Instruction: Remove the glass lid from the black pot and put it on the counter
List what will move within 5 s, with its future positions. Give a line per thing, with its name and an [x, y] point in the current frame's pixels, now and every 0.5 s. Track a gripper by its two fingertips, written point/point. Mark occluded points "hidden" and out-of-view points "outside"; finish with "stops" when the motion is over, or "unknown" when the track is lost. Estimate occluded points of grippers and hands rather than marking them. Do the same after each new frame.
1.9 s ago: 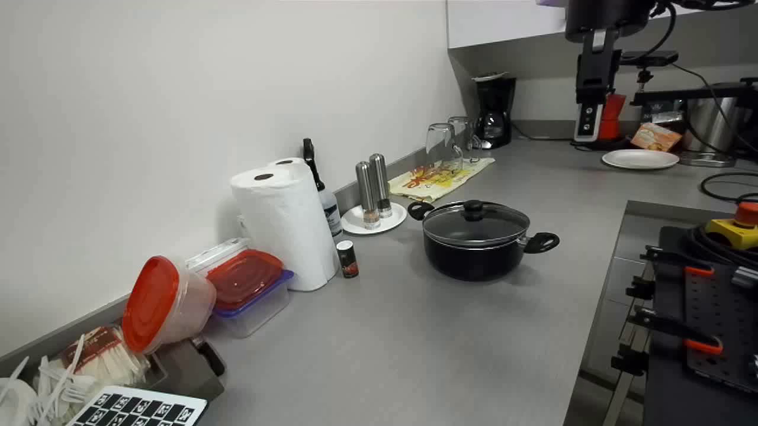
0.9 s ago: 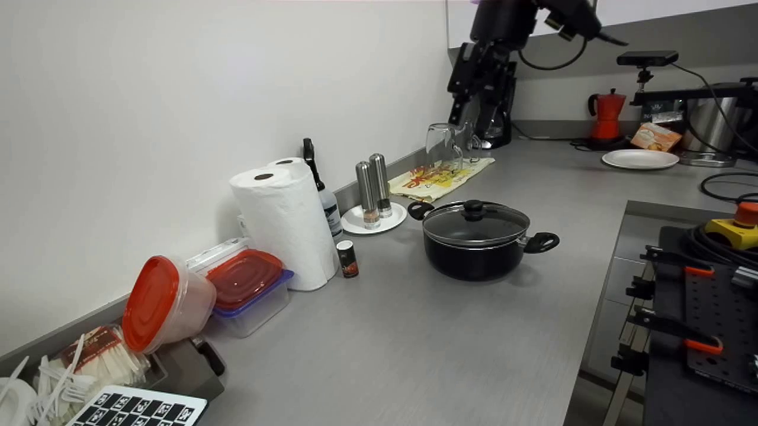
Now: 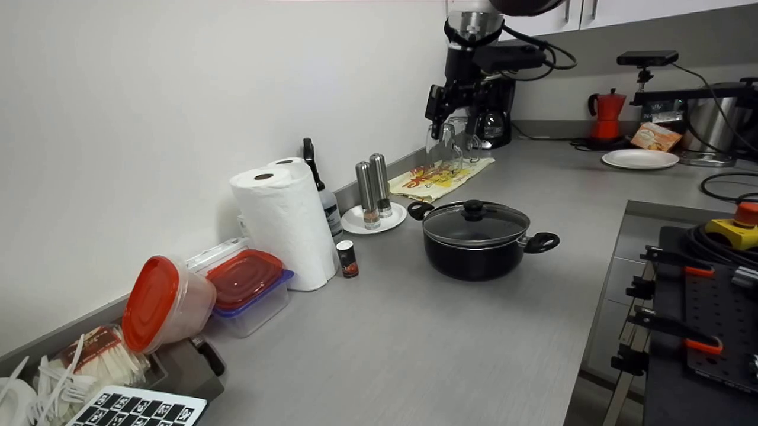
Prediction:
glass lid with black knob: [475, 222] [475, 222] [475, 222] [475, 222] [475, 222] [475, 222] [475, 222] [475, 222] [475, 222] [475, 222] [457, 213]
gripper: [467, 135]/[437, 142] [483, 144]/[451, 151] [489, 165]/[457, 175] [495, 180]/[464, 189] [483, 185]/[452, 195] [479, 189]/[448, 199] [488, 191]/[457, 201] [491, 198]/[459, 208] [490, 203]/[462, 212] [484, 208]/[467, 213] [470, 200]/[452, 204]

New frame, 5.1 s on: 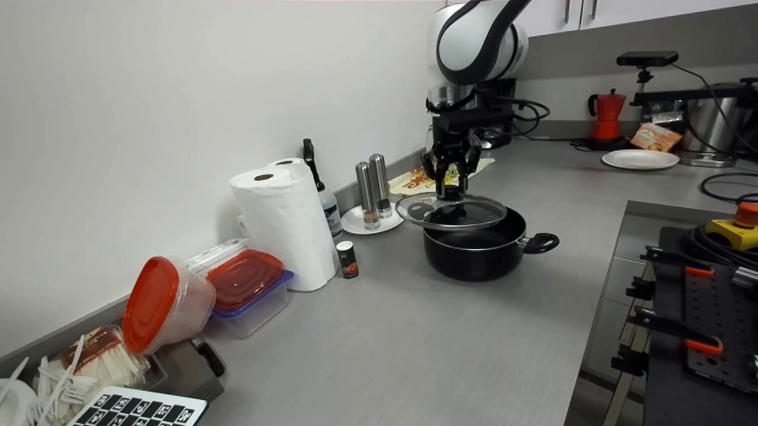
glass lid with black knob: [451, 209] [415, 215] [380, 269] [353, 340] [343, 360] [349, 363] [359, 359] [361, 354] [357, 351] [358, 349] [361, 345]
gripper: [461, 194]/[443, 197] [427, 193]/[408, 198] [392, 238]/[374, 251] [364, 300]/[349, 322] [352, 322]/[340, 345] [354, 329]/[344, 351] [363, 328]/[354, 350] [364, 321]/[356, 343] [361, 320]/[351, 341] [363, 318]/[353, 338] [366, 315]/[355, 334]

